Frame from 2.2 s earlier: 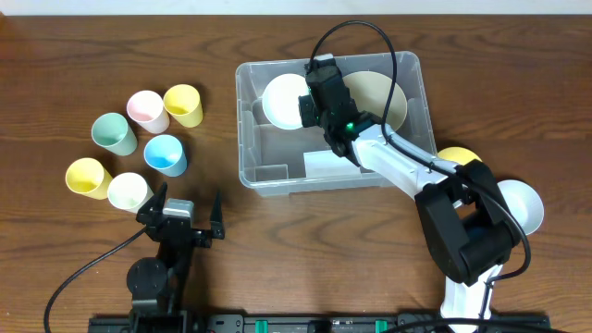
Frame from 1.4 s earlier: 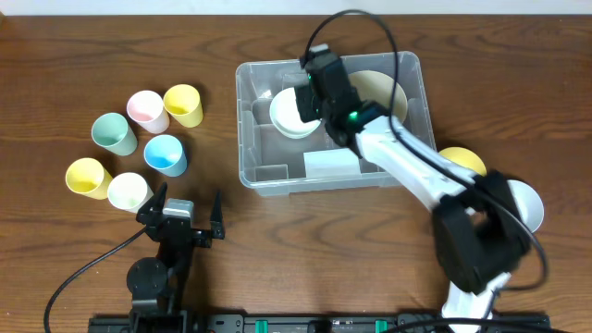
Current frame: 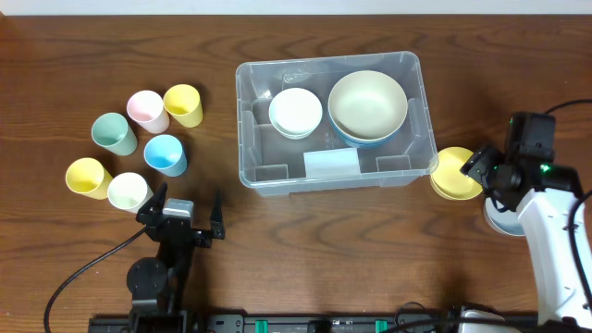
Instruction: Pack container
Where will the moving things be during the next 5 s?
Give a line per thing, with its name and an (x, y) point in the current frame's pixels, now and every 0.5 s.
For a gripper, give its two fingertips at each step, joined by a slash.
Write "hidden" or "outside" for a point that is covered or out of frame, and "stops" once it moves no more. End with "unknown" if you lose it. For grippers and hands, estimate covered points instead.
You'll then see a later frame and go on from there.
small yellow bowl: (458, 173) (458, 173) (458, 173) (460, 164) (469, 156) (493, 128) (461, 107) (391, 94) (321, 81) (299, 95) (293, 106)
robot's right gripper: (473, 165)/(503, 187) (472, 152)/(498, 170) (464, 161)/(489, 177) (481, 167)/(488, 172) (492, 170)/(492, 170) (513, 148)/(513, 148) (504, 89)/(504, 89) (374, 84)/(374, 84) (343, 82)/(343, 82) (316, 92)/(316, 92) (319, 98)/(319, 98)

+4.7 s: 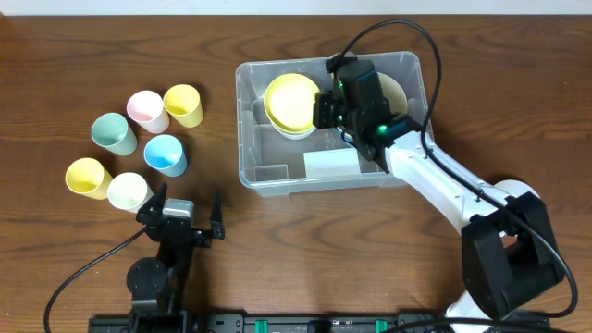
robot's right gripper: (318, 96)/(318, 96) (320, 99)/(320, 99) (309, 98)/(330, 95) (299, 106)/(326, 99) (421, 134)/(476, 146) (497, 186)/(543, 224) (500, 187)/(538, 225) (481, 179)/(514, 206) (481, 187)/(497, 200) (484, 186)/(495, 195) (484, 190)/(491, 196)

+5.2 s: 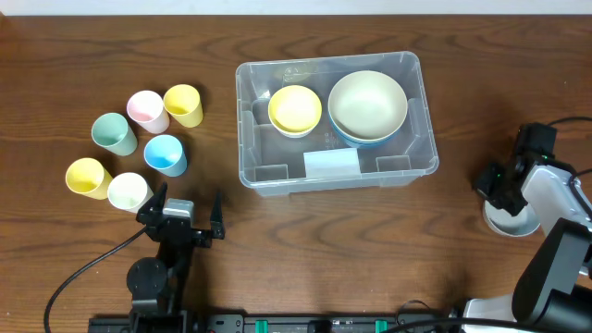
small grey-blue bowl: (512, 209) (515, 206) (468, 149) (363, 96) (313, 98) (298, 91) (297, 91) (296, 100) (295, 107) stops
robot's right gripper: (488, 193)/(488, 194) (494, 188)/(494, 188) (482, 114)/(482, 114) (326, 115)/(326, 115) (292, 124)/(292, 124) (276, 111)/(276, 111) (274, 114)/(274, 114) (275, 122)/(275, 122) (264, 131)/(283, 114) (267, 133)/(286, 115) (329, 78)/(382, 61)

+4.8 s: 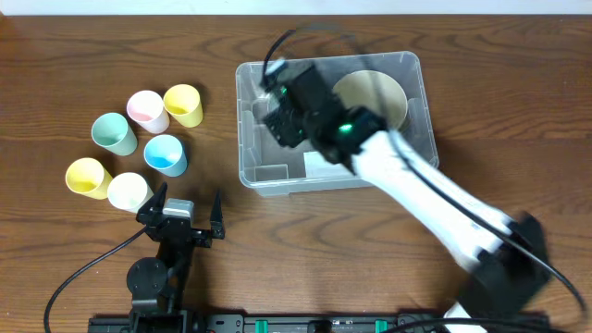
robot's left gripper: (168, 184)/(218, 191) (168, 184)/(218, 191) (168, 184)/(218, 191) (169, 185)/(217, 191) (174, 192)/(221, 197) (167, 177)/(217, 174) (157, 154)/(208, 146) (178, 158)/(215, 151) (168, 153)/(205, 145) (177, 153)/(202, 148) (189, 151)/(190, 151)
robot's right gripper: (274, 111)/(304, 89) (480, 76)/(540, 100) (551, 134)/(589, 180) (556, 166)/(580, 213) (572, 170)/(590, 220) stops

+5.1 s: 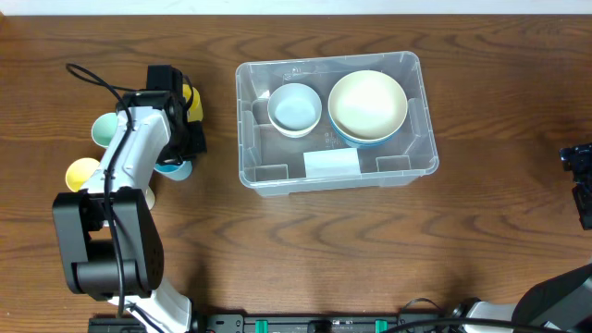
small white bowl: (295, 113) (295, 113) (295, 113) hidden hidden hidden hidden hidden (295, 120) (295, 126) hidden
small yellow bowl: (295, 110) (295, 110) (295, 110) hidden hidden hidden hidden hidden (294, 118) (294, 124) hidden
small grey-blue bowl: (295, 108) (295, 108) (295, 108) (295, 108) (295, 109) (294, 112) (294, 114) (294, 116) (294, 117) (294, 123) (295, 126)
blue cup: (171, 160) hidden (277, 114) (336, 124) (337, 142) (338, 145) (337, 147) (337, 149) hidden hidden (330, 162)
clear plastic container: (336, 123) (336, 123) (336, 123) (336, 123) (336, 124) (336, 127) (336, 129) (336, 130) (336, 131) (337, 137) (338, 139)
robot's left gripper: (189, 154)/(190, 154) (192, 132)/(193, 132) (293, 124)/(294, 125) (348, 159)/(348, 160) (347, 166)/(348, 166) (344, 169)/(345, 170) (339, 171)/(340, 171) (333, 168)/(334, 168) (336, 166)/(336, 167) (330, 159)/(344, 169) (319, 150)/(347, 171)

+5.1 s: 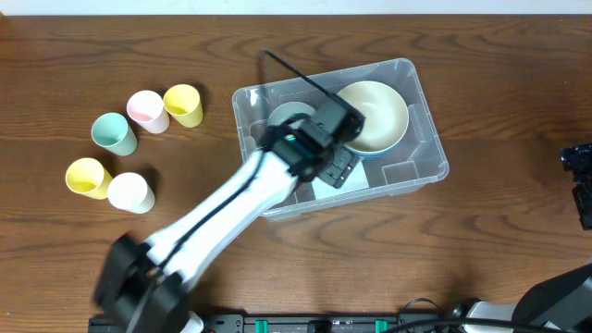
small white bowl: hidden (295, 130) (295, 130) (295, 130) (295, 127) (295, 123) (295, 119) stops
small yellow bowl: hidden (295, 128) (295, 128) (295, 128) (295, 125) (294, 121) (294, 117) stops
small grey-blue bowl: (295, 127) (295, 127) (295, 127) (295, 127) (295, 124) (294, 120) (294, 115) stops
blue cup: (330, 162) (330, 162) (330, 162) (330, 162) (329, 160) (326, 157) (324, 154) stops
robot's left gripper: (316, 141)/(346, 163) (260, 168)/(287, 176) (254, 217)/(263, 218) (267, 226)/(275, 227) (269, 221)/(276, 221) (274, 210)/(281, 211) (270, 205)/(275, 205) (242, 194)/(282, 195) (141, 175)/(189, 151) (110, 189)/(149, 158) (133, 198)/(166, 177)

